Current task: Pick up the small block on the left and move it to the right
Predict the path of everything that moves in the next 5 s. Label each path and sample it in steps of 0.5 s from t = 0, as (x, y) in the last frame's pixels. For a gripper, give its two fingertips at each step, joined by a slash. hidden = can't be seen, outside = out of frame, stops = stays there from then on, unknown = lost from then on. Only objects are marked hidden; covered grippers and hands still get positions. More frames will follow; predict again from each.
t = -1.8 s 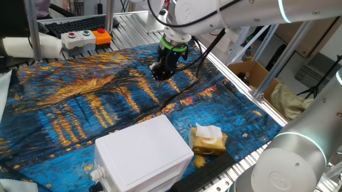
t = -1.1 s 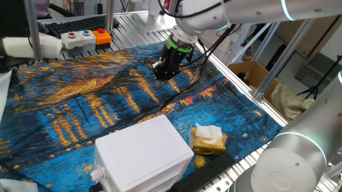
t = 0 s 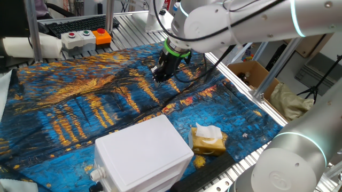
black two-finger gripper: (156, 86)/(158, 87) (156, 87)/(158, 87) (156, 87)/(159, 87) (156, 87)/(158, 87) (154, 85)/(156, 86) (151, 83)/(156, 84) (149, 74)/(156, 75) (149, 62)/(156, 62) (151, 55)/(158, 55) (152, 48)/(159, 48) (154, 41)/(161, 41)

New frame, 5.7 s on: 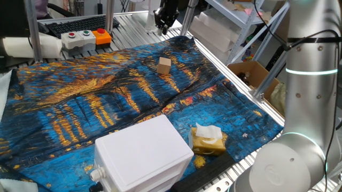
black two-finger gripper: (159, 35)/(165, 34) (162, 32)/(168, 31) (164, 28)/(169, 27) (164, 27)/(170, 27) (164, 27)/(170, 28) (164, 28)/(170, 29) (163, 31)/(173, 32) (161, 34)/(175, 35) stops

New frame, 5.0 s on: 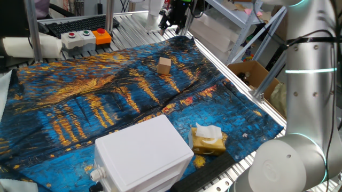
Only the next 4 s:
black two-finger gripper: (161, 35)/(177, 34) (161, 34)/(176, 34) (162, 36)/(177, 36) (161, 36)/(177, 36) (161, 38)/(176, 37) (161, 39)/(176, 39) (160, 40)/(176, 40) stops

